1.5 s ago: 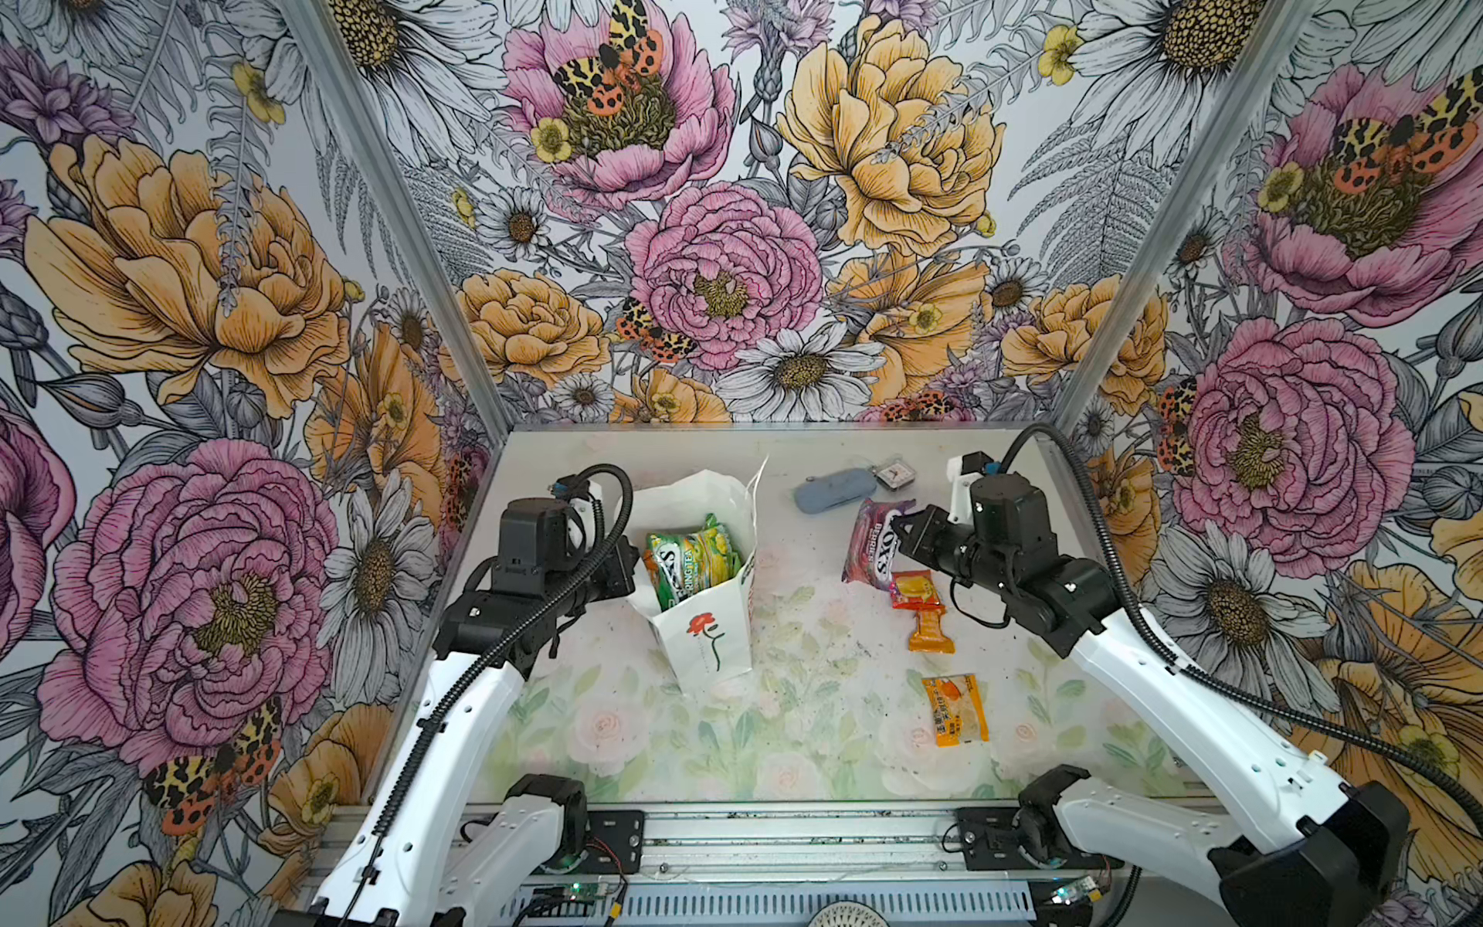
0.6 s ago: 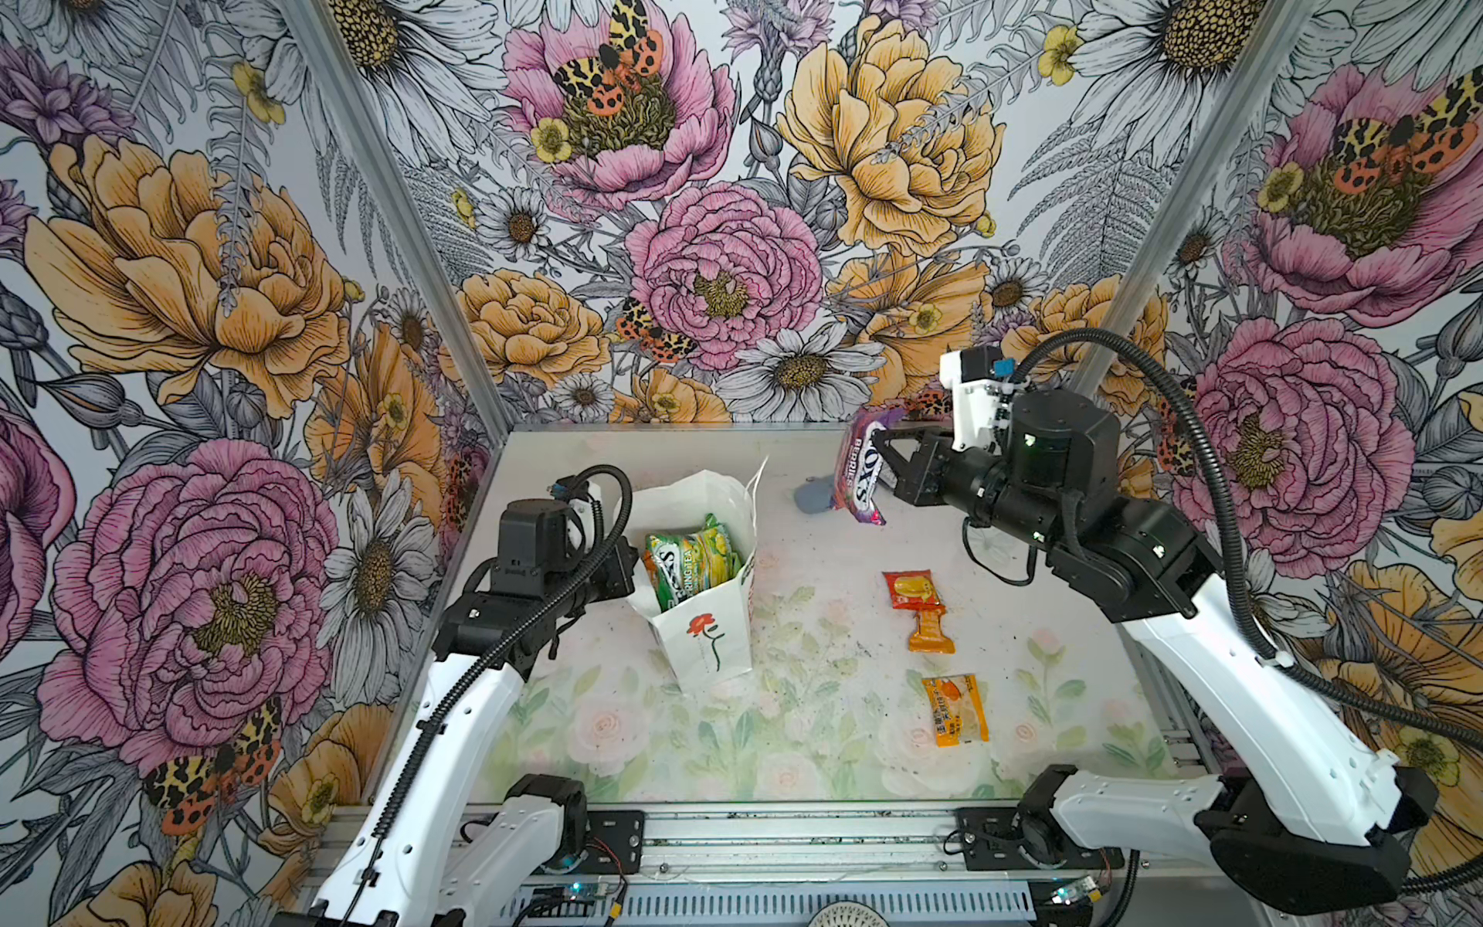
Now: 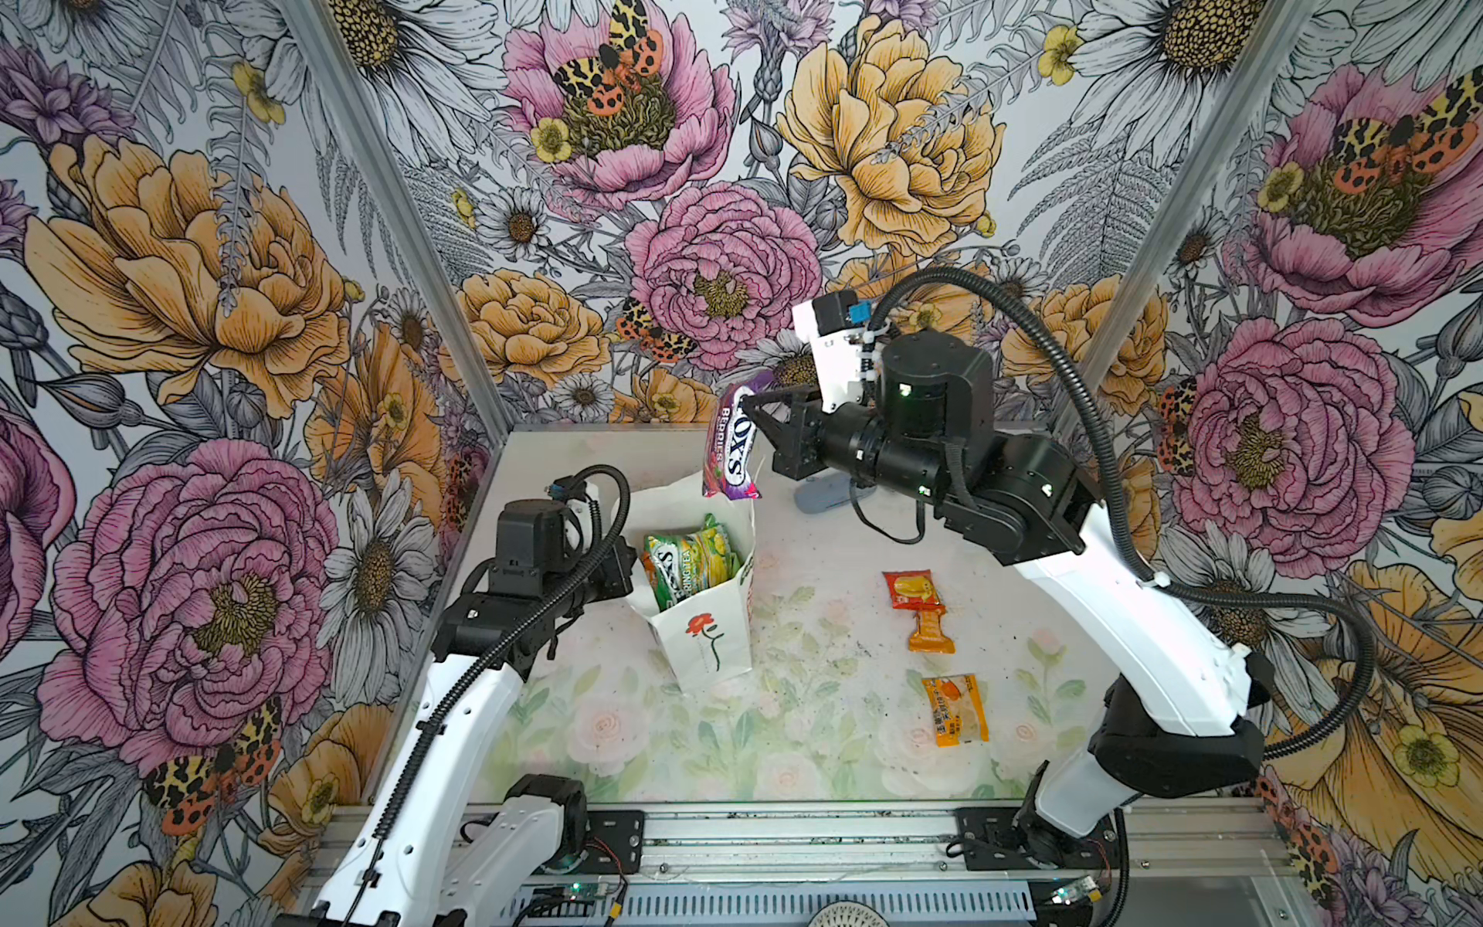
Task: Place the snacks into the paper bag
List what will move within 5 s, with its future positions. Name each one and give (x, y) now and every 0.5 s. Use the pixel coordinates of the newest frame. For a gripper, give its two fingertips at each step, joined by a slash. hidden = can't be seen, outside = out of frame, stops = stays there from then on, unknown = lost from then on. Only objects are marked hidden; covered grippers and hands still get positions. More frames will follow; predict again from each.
purple Fox's candy bag: (739, 438) (728, 468) (716, 497) (718, 512) (709, 538) (690, 561) stops
robot's right gripper: (747, 402)/(748, 402) (714, 450)/(715, 450) (709, 469)/(710, 468) (718, 483)/(719, 482) (685, 509)/(686, 509) (654, 534)/(655, 534) (648, 543)/(649, 542) (647, 544)/(648, 544) (635, 538)/(659, 530) (662, 500)/(696, 491) (788, 492)/(837, 483)

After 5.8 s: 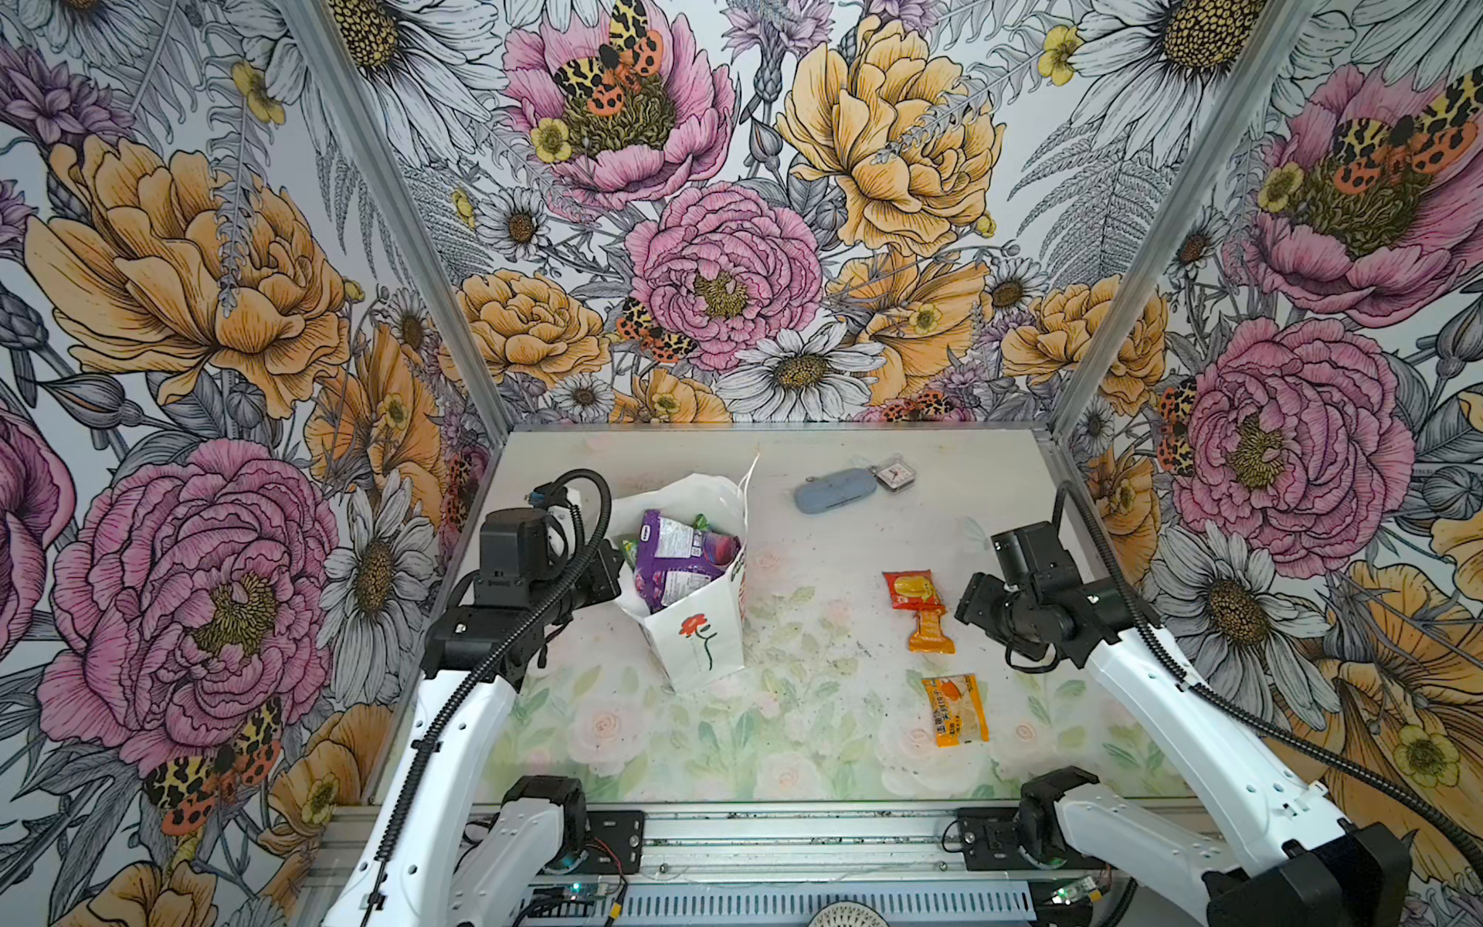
yellow-orange snack packet: (955, 709) (955, 709) (941, 704) (930, 698) (928, 695) (928, 692) (931, 679) (920, 618) (877, 534) (808, 476) (724, 482)
robot's right gripper: (961, 606)/(1004, 630) (952, 669)/(998, 699) (927, 680)/(966, 709) (923, 681)/(955, 700) (929, 688)/(955, 700) (928, 686)/(931, 688) (930, 679)/(932, 680) (925, 609)/(926, 610) (900, 515)/(901, 515) (819, 459)/(820, 459) (726, 459)/(727, 459)

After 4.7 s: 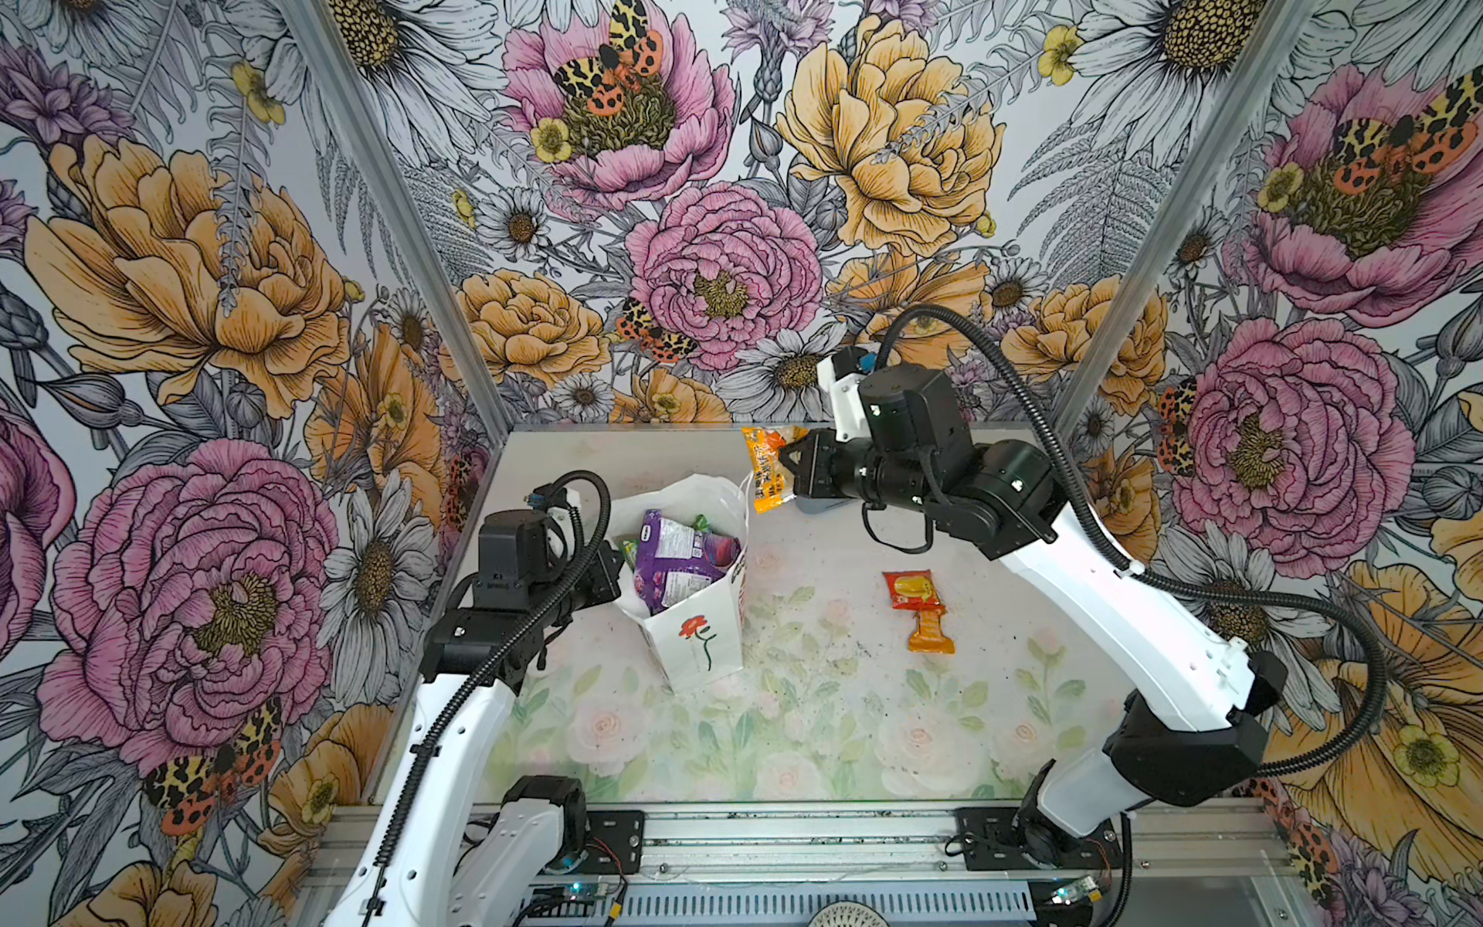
yellow-orange snack packet: (774, 466) (691, 493) (666, 524) (659, 556) stops
robot's right gripper: (781, 453)/(782, 453) (694, 473)/(695, 473) (672, 505)/(674, 505) (663, 537)/(664, 537) (656, 545)/(659, 545) (645, 550)/(668, 544) (653, 534)/(690, 525) (661, 499)/(706, 491) (712, 483)/(757, 471) (863, 484)/(910, 483) (923, 511)/(965, 525)

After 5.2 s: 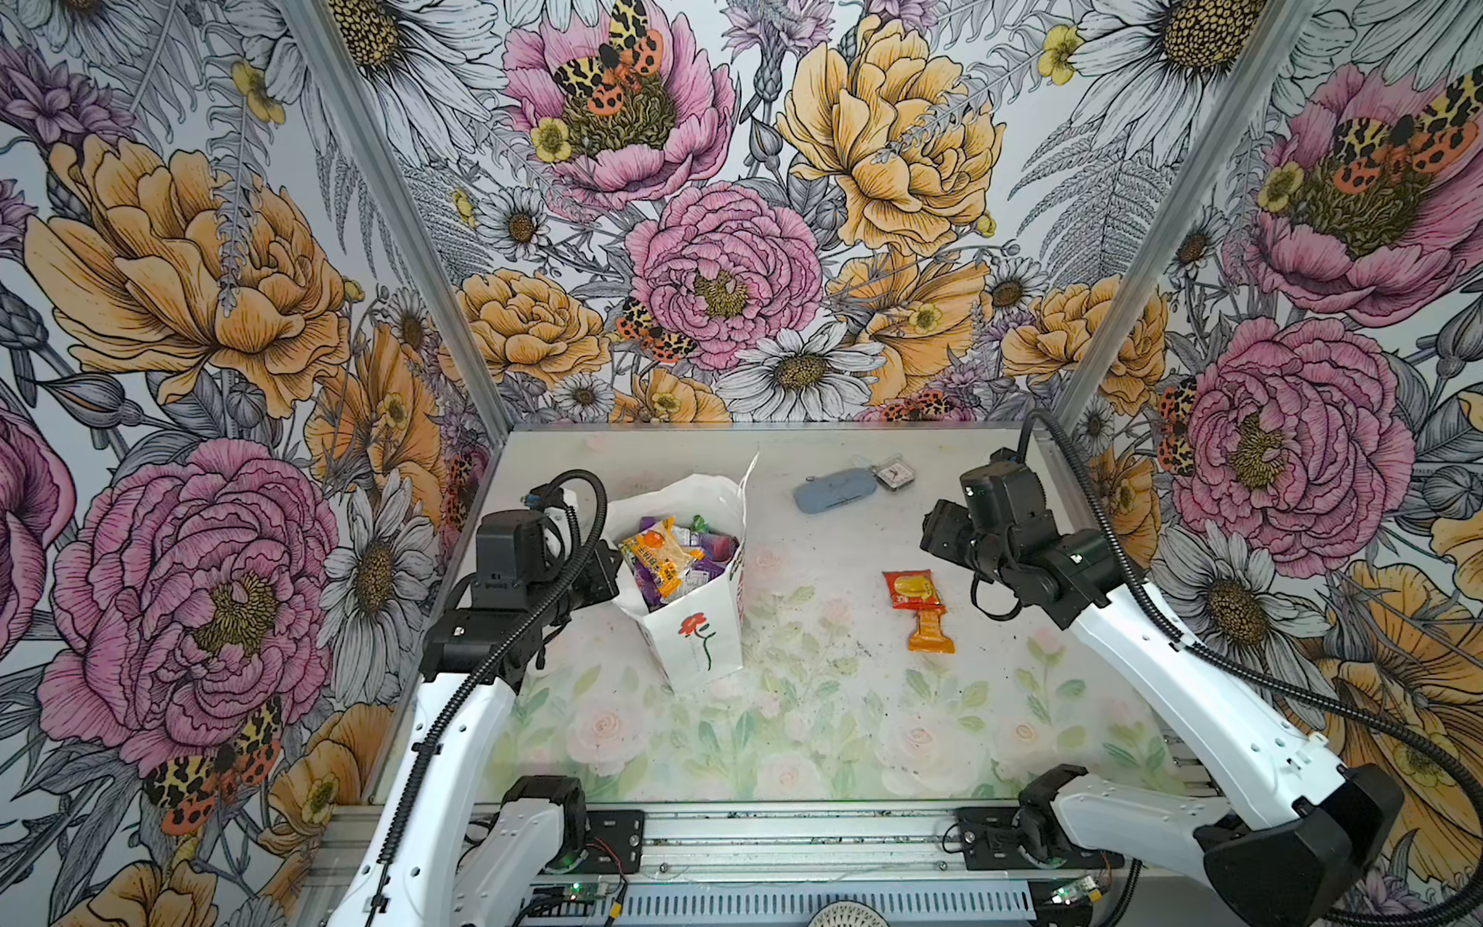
red chips packet: (913, 591) (913, 591) (913, 591) (915, 593) (912, 590) (909, 587) (894, 570) (878, 553) (864, 525) (846, 483) (793, 478)
robot's right gripper: (926, 522)/(967, 537) (917, 572)/(956, 589) (918, 589)/(953, 601) (916, 597)/(935, 603) (923, 592)/(926, 593) (918, 590)/(919, 590) (909, 583)/(910, 583) (893, 559)/(894, 560) (877, 532)/(877, 532) (868, 487)/(869, 487) (815, 482)/(816, 482)

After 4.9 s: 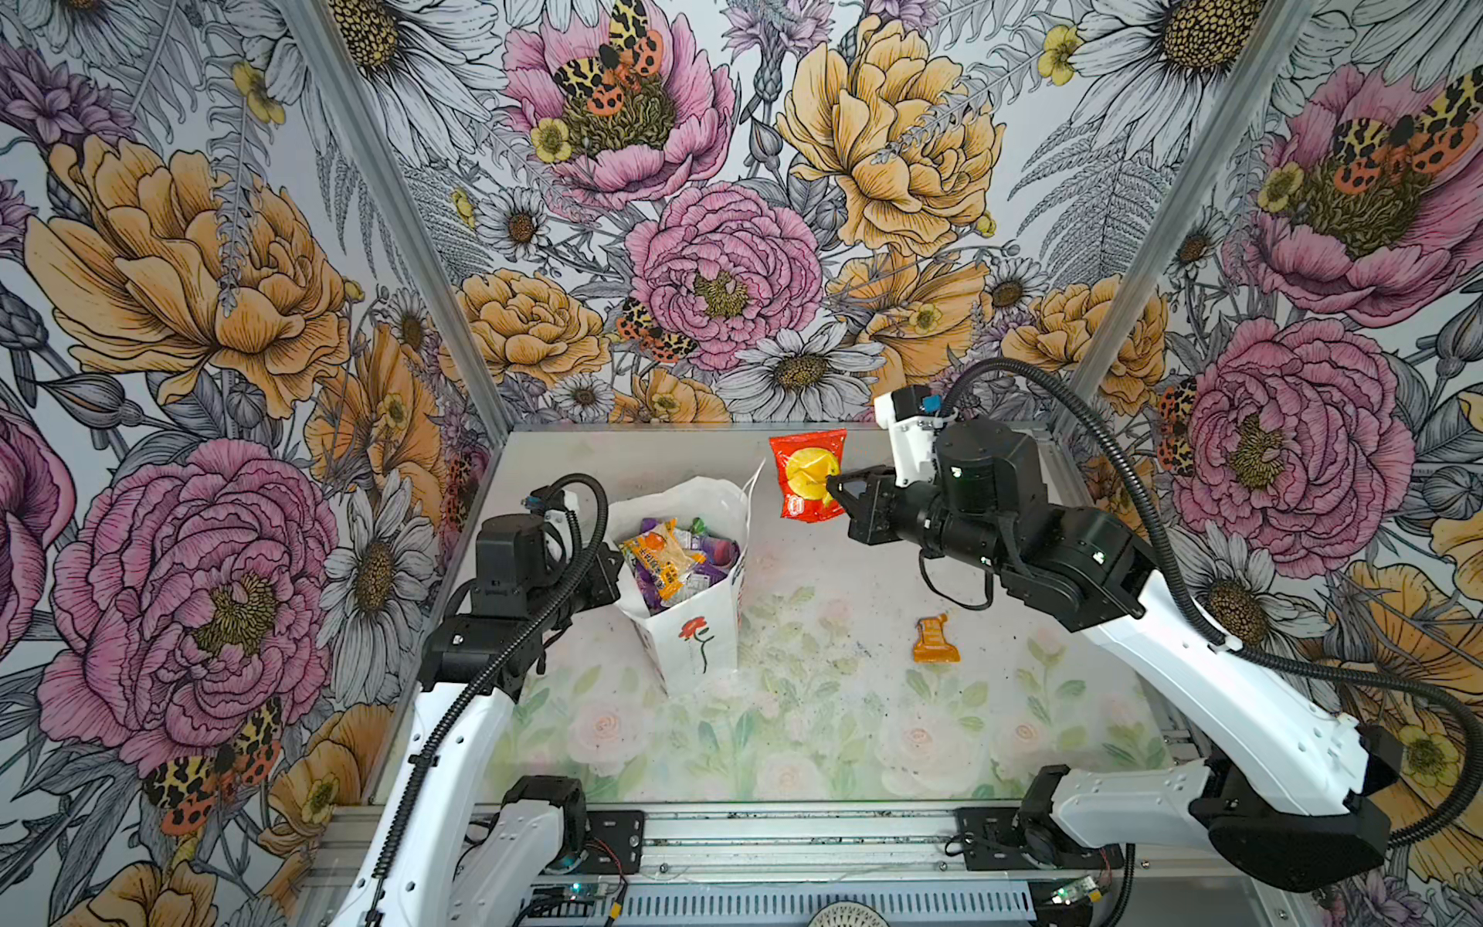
red chips packet: (809, 475) (733, 490) (705, 508) (685, 525) (693, 536) stops
robot's right gripper: (829, 483)/(830, 483) (755, 495)/(756, 494) (698, 512)/(699, 511) (706, 521)/(707, 521) (715, 529)/(716, 529) (704, 537)/(717, 533) (697, 539)/(723, 530) (691, 526)/(730, 515) (728, 495)/(772, 484) (869, 527)/(917, 523) (932, 589)/(991, 599)

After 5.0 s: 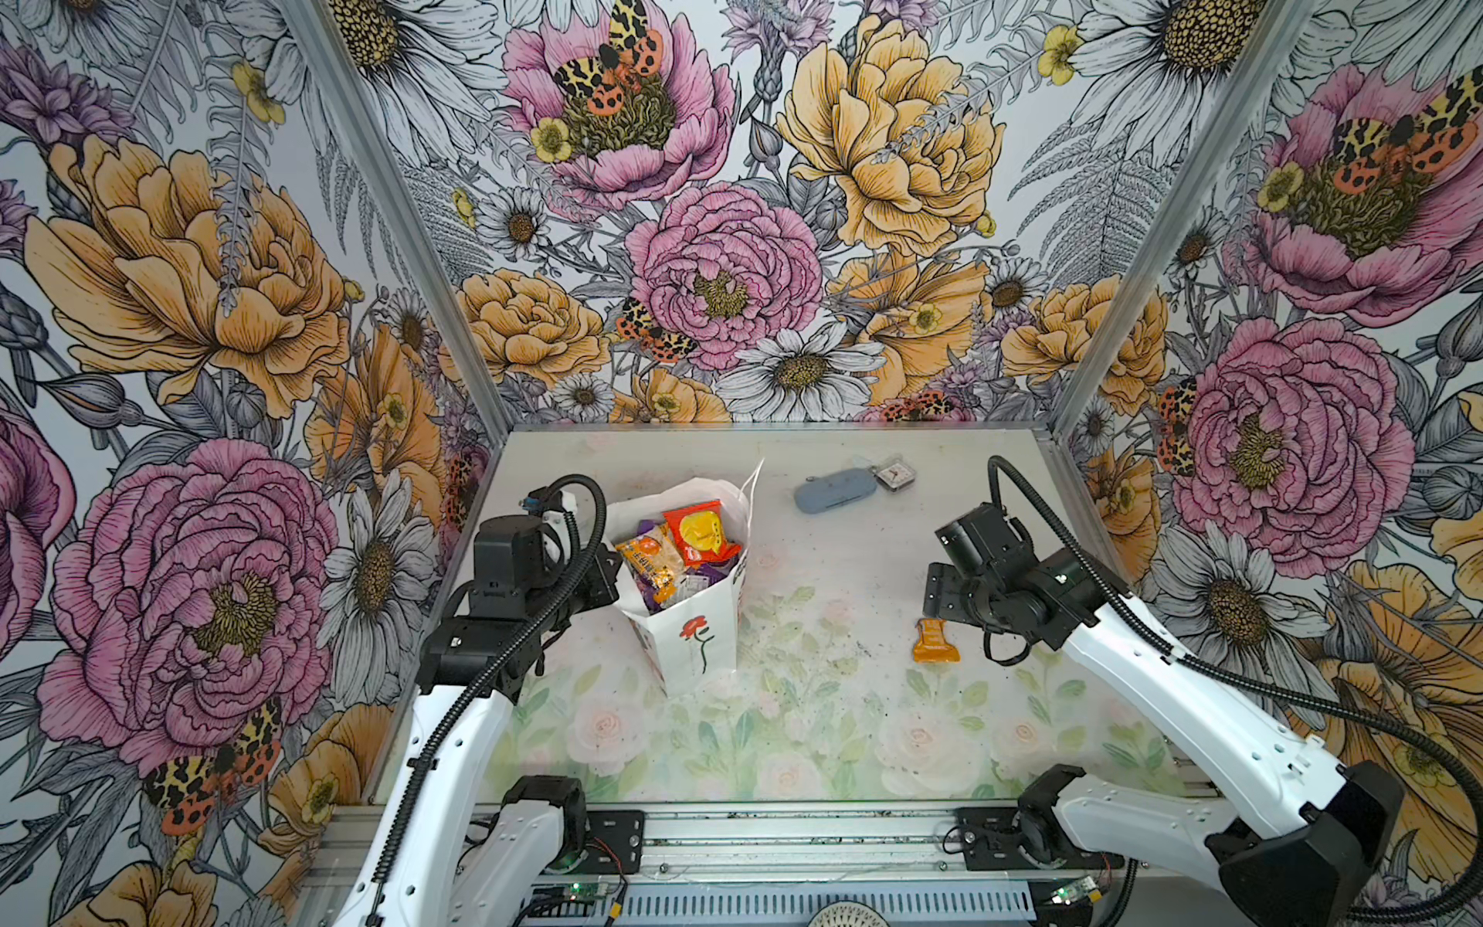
small orange snack wrapper: (934, 640) (934, 640) (934, 640) (934, 642) (936, 640) (938, 640) (920, 603) (813, 540) hidden hidden hidden
robot's right gripper: (932, 592)/(990, 602) (915, 629)/(970, 639) (912, 638)/(957, 642) (917, 633)/(947, 635) (923, 634)/(942, 635) (927, 634)/(945, 635) (901, 585)/(921, 586) (810, 509)/(833, 505) (692, 523)/(713, 514) (666, 546)/(687, 536) (663, 545)/(697, 530)

